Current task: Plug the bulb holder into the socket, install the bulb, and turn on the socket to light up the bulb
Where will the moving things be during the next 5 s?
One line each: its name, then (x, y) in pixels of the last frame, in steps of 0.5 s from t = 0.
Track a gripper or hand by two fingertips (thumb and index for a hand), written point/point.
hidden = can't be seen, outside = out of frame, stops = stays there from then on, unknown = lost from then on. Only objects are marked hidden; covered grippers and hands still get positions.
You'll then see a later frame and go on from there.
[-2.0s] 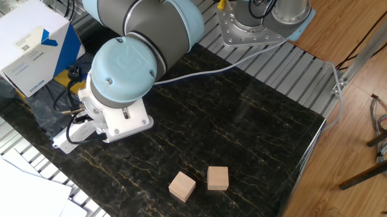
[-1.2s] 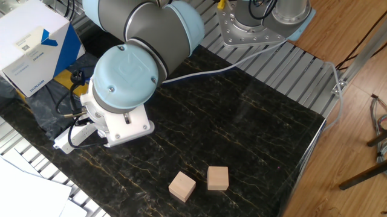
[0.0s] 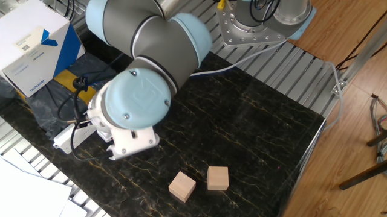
gripper: (107, 114)/(98, 117) (109, 117)/(100, 119) (109, 118)/(101, 120) (110, 119)/(102, 121) (111, 120)/(103, 122) (111, 121)/(104, 123) (113, 122)/(105, 124) (113, 124)/(106, 126) (116, 127)/(107, 129) (119, 129)/(108, 133) (120, 130)/(109, 135)

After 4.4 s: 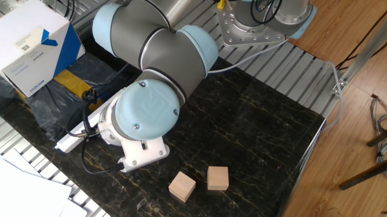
gripper: (118, 128)/(108, 132) (120, 130)/(108, 134) (117, 132)/(112, 134) (112, 131)/(112, 131) (111, 130)/(111, 130) (109, 126)/(109, 126) (109, 120)/(109, 120) (109, 115)/(108, 115) stops

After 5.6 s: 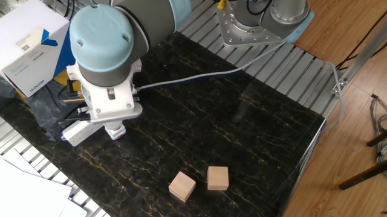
gripper: (112, 116)/(112, 116) (113, 118)/(112, 118) (115, 118)/(108, 118) (123, 119)/(103, 123) (125, 117)/(102, 124) (127, 117)/(103, 126) (123, 116)/(100, 129) (123, 117)/(102, 132) (125, 116)/(105, 131) (124, 116)/(105, 130) (123, 120)/(110, 129)

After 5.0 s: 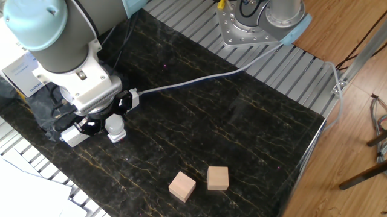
white power strip: (102, 118) (105, 118) (107, 117) (109, 116) (110, 116) (113, 116) stops
white bulb holder with red switch: (115, 133) (119, 133) (120, 133) (121, 132) (122, 133) (123, 134) stops
white light bulb: (114, 124) (117, 124) (117, 125) (119, 127) (120, 129) (120, 130) (121, 130) (122, 128) (125, 129) stops
gripper: (123, 120)/(111, 129) (124, 120)/(114, 128) (125, 122)/(117, 127) (126, 126)/(119, 129) (126, 129)/(121, 131) (125, 133)/(121, 133) (127, 131)/(121, 131) (131, 127)/(116, 128) (136, 124)/(111, 128) (135, 121)/(108, 127) (139, 119)/(113, 128)

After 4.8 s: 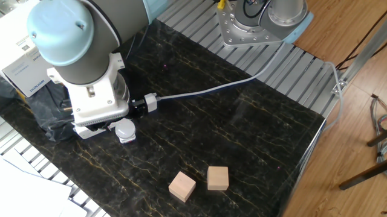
white power strip: (115, 116) (115, 116) (115, 116) (115, 116) (117, 116) (120, 115) (122, 114) (123, 114) stops
gripper: (138, 119)/(111, 127) (138, 120)/(113, 130) (138, 122)/(115, 133) (136, 125)/(118, 133) (135, 126)/(121, 132) (136, 125)/(122, 130) (137, 126)/(124, 128) (140, 127)/(123, 127) (142, 127)/(116, 129) (141, 125)/(115, 131) (144, 122)/(122, 130)

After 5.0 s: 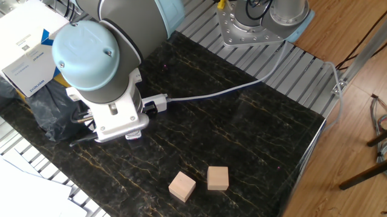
human hand: outside outside outside outside outside (310, 190)/(323, 184) (309, 203)/(313, 194) (236, 149)/(235, 140) (174, 110)/(176, 98) (165, 105)/(167, 92) (165, 106)/(165, 93)
gripper: (144, 122)/(122, 130) (141, 123)/(127, 129) (137, 123)/(127, 126) (137, 122)/(128, 123) (133, 124)/(128, 124) (133, 128)/(127, 128) (130, 130)/(122, 128) (128, 123)/(121, 122) (129, 119)/(123, 118) (130, 114)/(124, 114) (132, 109)/(126, 109)

